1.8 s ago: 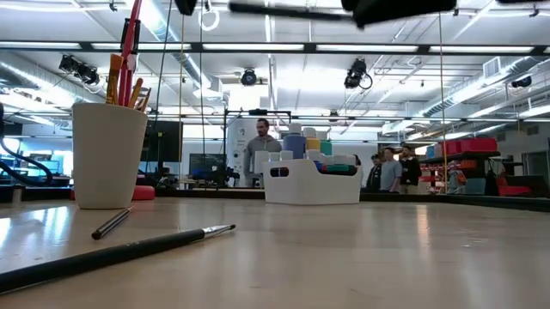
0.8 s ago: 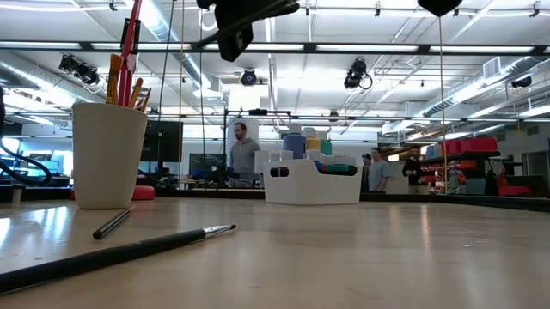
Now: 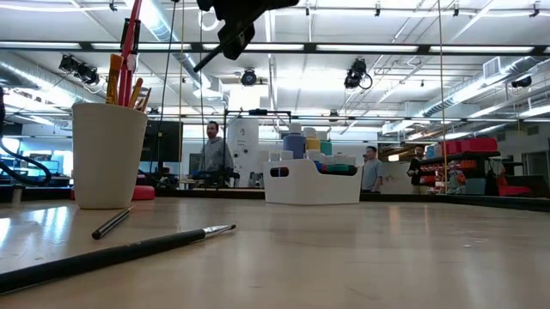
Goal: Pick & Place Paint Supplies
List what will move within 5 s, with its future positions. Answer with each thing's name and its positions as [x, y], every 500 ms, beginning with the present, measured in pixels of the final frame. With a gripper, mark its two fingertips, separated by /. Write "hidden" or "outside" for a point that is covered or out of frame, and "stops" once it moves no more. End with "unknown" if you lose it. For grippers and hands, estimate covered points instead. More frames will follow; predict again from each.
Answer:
slim black paintbrush: [236, 33] [240, 36] [179, 4] [149, 18] [137, 46] [137, 81] [137, 103] hidden hidden hidden hidden
black paintbrush with silver ferrule: [107, 257] [107, 257] [107, 257] [107, 257] [107, 257] [107, 257] [107, 257] [107, 257] [107, 257] [106, 252] [104, 241]
robot's left gripper: outside [289, 1]/outside outside outside [168, 36]/[169, 35] [156, 89]/[159, 88] [160, 84]/[163, 82] [184, 15]/[187, 12] [187, 11]/[189, 7] stops
robot's right gripper: outside outside [338, 10]/[331, 12] [346, 15]/[339, 18] [364, 21]/[357, 26] [364, 19]/[358, 24] [365, 16]/[358, 22] outside/[351, 2] [292, 73]/[272, 88] [223, 183]/[205, 185] [227, 240]/[212, 234]

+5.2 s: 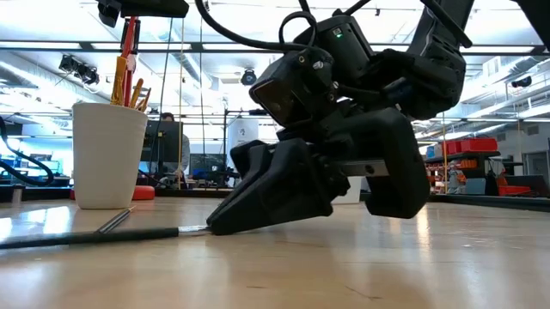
black paintbrush with silver ferrule: [103, 237] [125, 202] [205, 113] hidden hidden hidden hidden [236, 12] [240, 16] [242, 28] [206, 13]
robot's left gripper: [187, 12]/[189, 7] [188, 11]/[189, 6] [200, 5]/outside outside outside [304, 2]/outside outside outside outside [298, 14]/[297, 10] outside
robot's right gripper: [227, 244]/[223, 242] [257, 193]/[256, 193] [299, 99]/[299, 98] [323, 24]/[323, 24] outside outside outside outside outside outside outside

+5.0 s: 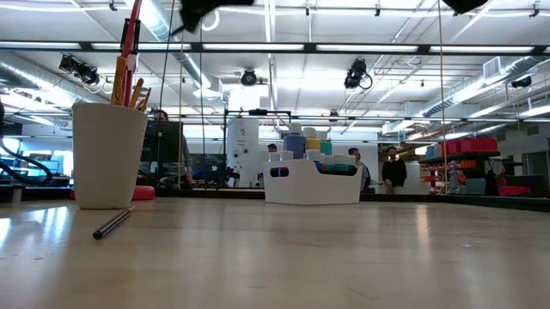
black paintbrush with silver ferrule: [206, 13] [131, 30] [126, 65] [123, 93] hidden hidden hidden hidden hidden hidden hidden
black paintbrush with gold ferrule: [113, 223] [113, 223] [113, 223] [113, 223] [113, 223] [113, 223] [113, 223] [113, 223] [115, 224] [131, 224] [195, 219]
robot's left gripper: outside [166, 10]/[167, 9] [149, 71]/[150, 70] [148, 77]/[150, 76] [151, 63]/[153, 62] [151, 22]/[153, 21] stops
robot's right gripper: outside outside outside outside outside [280, 18]/[279, 20] [202, 55]/[207, 65] [130, 165]/[151, 168] [116, 181]/[140, 185] [143, 223]/[164, 217] [214, 218]/[224, 214]

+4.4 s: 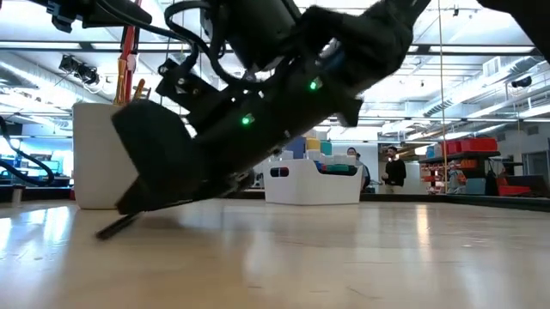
black paintbrush with gold ferrule: [119, 225] [182, 220] [246, 216] [280, 214] [293, 213] [315, 192] [367, 85] [408, 0] [362, 0] [343, 0] [334, 2]
robot's left gripper: [149, 19]/[151, 18] [149, 19]/[151, 18] [150, 18]/[152, 16] [151, 16]/[153, 14] [151, 16]/[153, 14] [152, 14]/[154, 12] outside outside outside outside outside
robot's right gripper: [129, 225]/[152, 221] [208, 220]/[221, 217] [247, 192]/[246, 184] [216, 214]/[216, 204] [223, 225]/[222, 219] [224, 219]/[224, 219] [243, 14]/[243, 15] outside outside outside outside

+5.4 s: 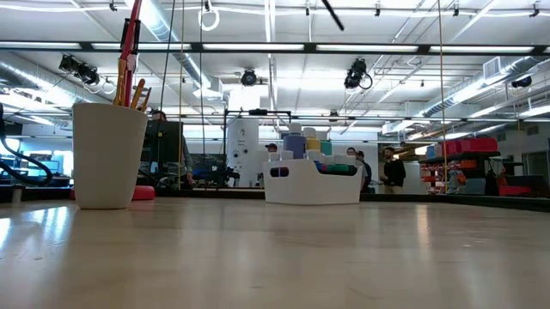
black paintbrush with gold ferrule: [327, 5] [272, 28] [193, 25] [136, 45] [115, 67] hidden hidden hidden hidden hidden hidden
robot's left gripper: outside outside outside outside [119, 52]/[118, 50] [120, 88]/[119, 85] [150, 27]/[149, 26] [137, 2]/[137, 2] [122, 5]/[121, 5] [133, 33]/[133, 33] [146, 68]/[146, 68]
robot's right gripper: outside outside outside/[289, 11] outside/[289, 14] outside/[285, 6] outside/[285, 6] outside outside [383, 2]/[383, 3] [414, 22]/[414, 22] [431, 30]/[430, 30]

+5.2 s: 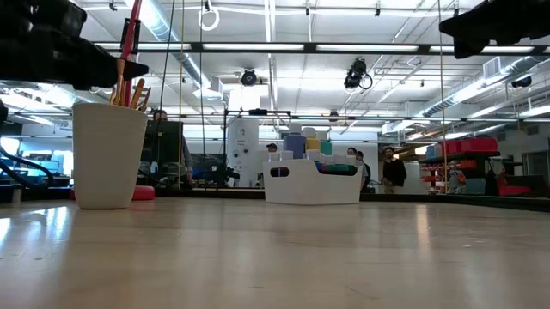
robot's left gripper: [148, 69]/[148, 69] [148, 79]/[148, 79] stops
robot's right gripper: [439, 27]/[438, 28] [472, 17]/[470, 18] [474, 36]/[472, 36] [473, 50]/[472, 51] [463, 76]/[461, 76] [466, 86]/[465, 86] stops

